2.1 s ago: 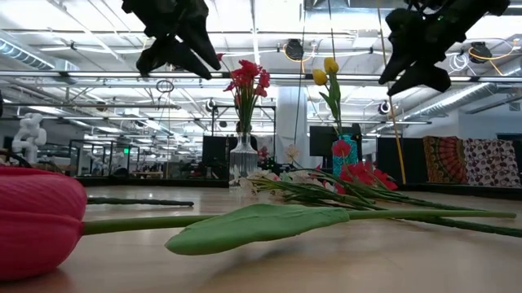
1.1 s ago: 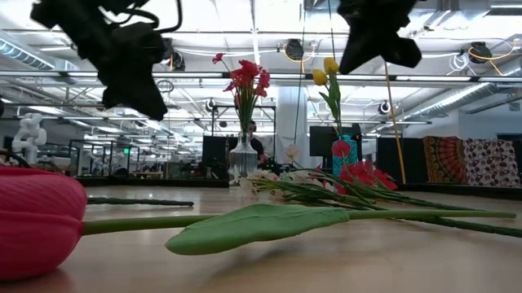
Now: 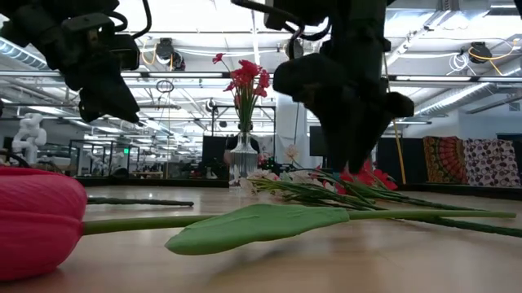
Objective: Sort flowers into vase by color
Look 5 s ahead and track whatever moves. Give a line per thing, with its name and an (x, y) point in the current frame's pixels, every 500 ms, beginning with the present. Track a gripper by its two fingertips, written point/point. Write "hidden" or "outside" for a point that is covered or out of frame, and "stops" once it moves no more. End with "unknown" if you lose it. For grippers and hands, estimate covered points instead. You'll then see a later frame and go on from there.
white flower bunch: (334, 195) (310, 164) (285, 133) (276, 102) (326, 72) (357, 41) (363, 51) (365, 57) (364, 65) stops
red tulip: (237, 223) (223, 216) (210, 209) (201, 207) (204, 222) stops
robot's left gripper: (136, 120)/(137, 111) (134, 120)/(134, 110) (129, 121)/(128, 112) (131, 121)/(130, 112) (133, 122)/(134, 113) (151, 115)/(153, 106) (155, 118)/(158, 111) stops
robot's right gripper: (338, 173)/(353, 174) (333, 206)/(349, 205) (349, 225)/(350, 225) (296, 105)/(296, 105) (330, 88)/(330, 88) (353, 49)/(353, 49) (357, 60)/(357, 60) (362, 55)/(362, 55) (353, 75)/(353, 75) (356, 61)/(356, 62) (353, 75)/(354, 76)

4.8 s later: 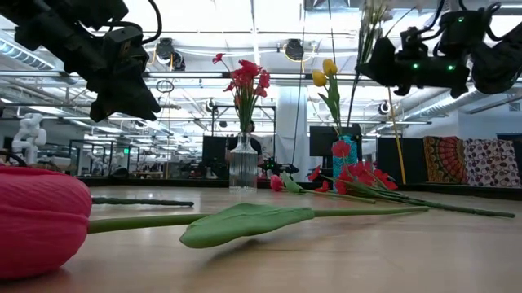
white flower bunch: (366, 61) (362, 74) (358, 87) (358, 96) (359, 103) (360, 109) stops
robot's left gripper: (155, 119)/(159, 111) (158, 115)/(162, 107) (160, 114)/(164, 105) (160, 114)/(164, 105) (159, 114)/(163, 106) (159, 114)/(163, 106) (172, 109)/(178, 99) (258, 101)/(268, 92) (319, 138)/(331, 132) (332, 177)/(333, 176) (331, 177)/(339, 173)
robot's right gripper: (355, 69)/(355, 69) (351, 84)/(351, 85) (348, 104)/(349, 105) (349, 110)/(355, 113) (371, 93)/(377, 99) (395, 94)/(396, 95) (454, 138)/(454, 138) (447, 136)/(447, 136) stops

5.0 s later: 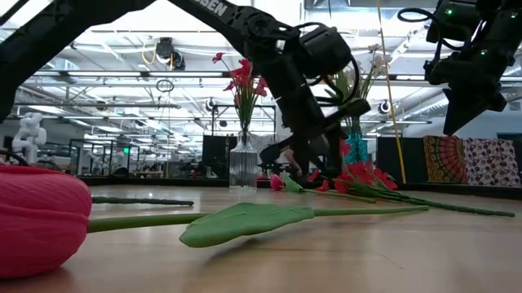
red tulip: (318, 190) (320, 191) (300, 190) (279, 190) (259, 189) (256, 187) (251, 186) (248, 152) (246, 71) (245, 40) (246, 47)
robot's left gripper: (331, 177)/(339, 173) (336, 203)/(347, 198) (281, 197)/(294, 194) (249, 153)/(259, 153) (258, 182)/(268, 182) (260, 186)/(269, 186) (261, 197)/(262, 197) (236, 160)/(236, 160) (218, 99)/(218, 99) (248, 43)/(248, 43) (250, 49)/(250, 49)
robot's right gripper: (446, 135)/(446, 135) (446, 135)/(446, 135) (446, 135)/(446, 135) (446, 135)/(446, 135) (446, 135)/(446, 135) (446, 135)/(446, 135) (446, 135)/(446, 135) (444, 135)/(444, 135) (422, 125)/(422, 125) (404, 114)/(404, 114) (404, 114)/(404, 114)

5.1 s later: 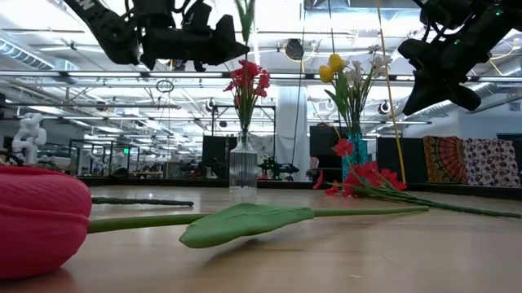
red tulip: (246, 49) (247, 55) (241, 69) (244, 90) (245, 98) (243, 100) (242, 102) (241, 105) stops
clear ribbed glass vase: (243, 163) (243, 163) (241, 163) (236, 163) stops
red flower bunch: (244, 107) (244, 107) (244, 107) (238, 106) (237, 106) (237, 105) (236, 105) (234, 105) stops
robot's left gripper: (249, 48)/(249, 48) (250, 55)/(250, 55) (243, 72)/(243, 72) (247, 98)/(248, 97) (246, 109)/(248, 109) (242, 104)/(244, 104) (242, 105)/(243, 104) (242, 109)/(244, 108) (238, 106)/(243, 101) (218, 101)/(224, 96) (216, 86)/(224, 80)

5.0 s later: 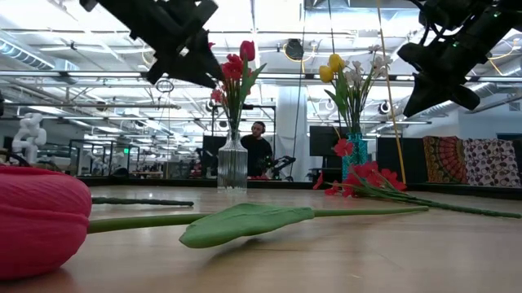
red flower bunch: (400, 188) (400, 188) (400, 188) (400, 188) (400, 188) (398, 190) (361, 179) (302, 156) (277, 105) (252, 55) (238, 47)
robot's left gripper: (216, 86)/(224, 80) (230, 95)/(241, 87) (182, 136)/(191, 131) (147, 146)/(150, 141) (135, 132)/(135, 125) (134, 132)/(134, 125) (134, 132)/(134, 125) (134, 132)/(134, 125) (134, 131)/(134, 124) (138, 130)/(138, 123) (144, 133)/(146, 126)
robot's right gripper: (405, 116)/(405, 116) (404, 116)/(404, 116) (418, 129)/(418, 129) (416, 139)/(416, 139) (414, 181)/(420, 180) (402, 210)/(420, 206) (404, 218)/(404, 218) (327, 172)/(327, 172) (231, 55)/(231, 55) (238, 40)/(238, 40) (233, 52)/(233, 52)

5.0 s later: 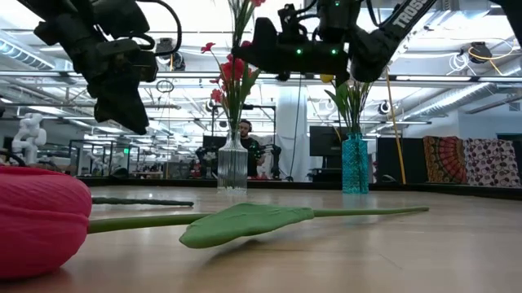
red flower bunch: (238, 47) (240, 58) (240, 72) (241, 83) (245, 91) (247, 95) stops
robot's left gripper: (144, 133)/(146, 126) (145, 134)/(148, 126) (145, 134)/(149, 126) (145, 134)/(149, 126) (145, 134)/(149, 126) (145, 134)/(149, 126) (141, 133)/(143, 124) (130, 128)/(128, 119) (116, 125)/(118, 114) (95, 154)/(105, 144) (90, 158)/(101, 147)
robot's right gripper: (233, 52)/(233, 52) (238, 61)/(238, 61) (233, 78)/(233, 78) (229, 107)/(229, 107) (233, 114)/(235, 116) (262, 102)/(266, 105) (304, 106)/(305, 108) (316, 96)/(316, 96) (332, 83)/(332, 84) (340, 72)/(340, 72) (300, 120)/(294, 121)

